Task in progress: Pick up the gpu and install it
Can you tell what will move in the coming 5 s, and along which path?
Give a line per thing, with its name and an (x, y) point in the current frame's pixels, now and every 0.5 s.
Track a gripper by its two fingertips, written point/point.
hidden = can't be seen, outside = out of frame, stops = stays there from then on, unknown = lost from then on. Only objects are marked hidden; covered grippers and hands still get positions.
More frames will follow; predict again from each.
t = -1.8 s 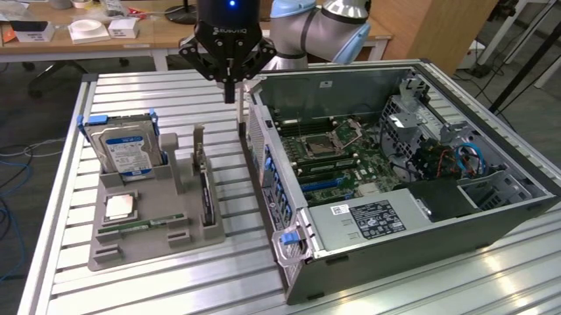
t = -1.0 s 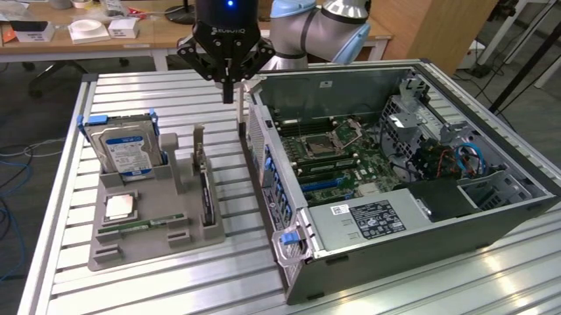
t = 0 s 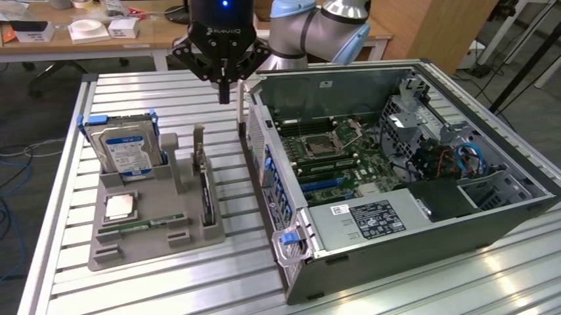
gripper: (224, 102)/(223, 102) (221, 102)/(221, 102) (219, 102)/(219, 102) (217, 103)/(216, 103) (214, 103)/(214, 103) (212, 103)/(211, 103) (210, 103)/(209, 104) (207, 104)/(206, 104) (203, 104)/(203, 104) (200, 105)/(199, 105) (197, 105)/(197, 105)

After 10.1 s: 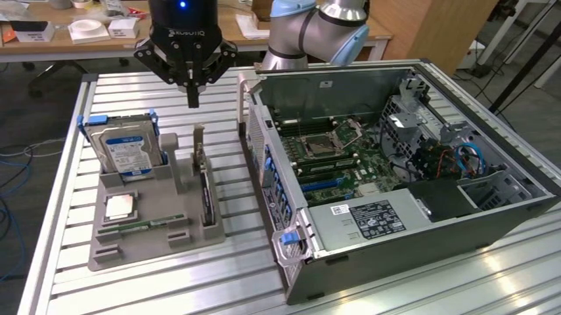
gripper: (194, 106)/(194, 106) (194, 106)/(194, 106) (198, 106)/(189, 106) (205, 105)/(182, 106) (209, 104)/(178, 105) (209, 104)/(178, 105) (209, 104)/(178, 105) (209, 106)/(179, 107) (209, 110)/(179, 110) stops

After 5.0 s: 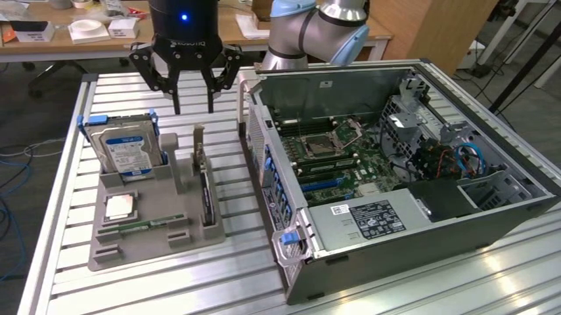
gripper: (209, 111)/(180, 112) (209, 112)/(180, 113) (209, 114)/(180, 115) (210, 115)/(180, 116) (210, 116)/(180, 117) (210, 117)/(181, 118) (210, 117)/(181, 118) (210, 118)/(181, 119) (211, 120)/(181, 122) stops

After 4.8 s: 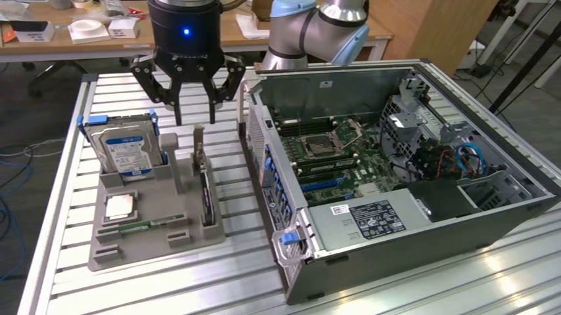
gripper: (211, 122)/(181, 123) (211, 123)/(181, 124) (211, 124)/(181, 125) (211, 125)/(181, 126) (211, 125)/(181, 126) (212, 127)/(182, 128) (212, 129)/(182, 131) (213, 133)/(182, 134) (213, 137)/(183, 138) (214, 141)/(184, 143) (214, 145)/(184, 147)

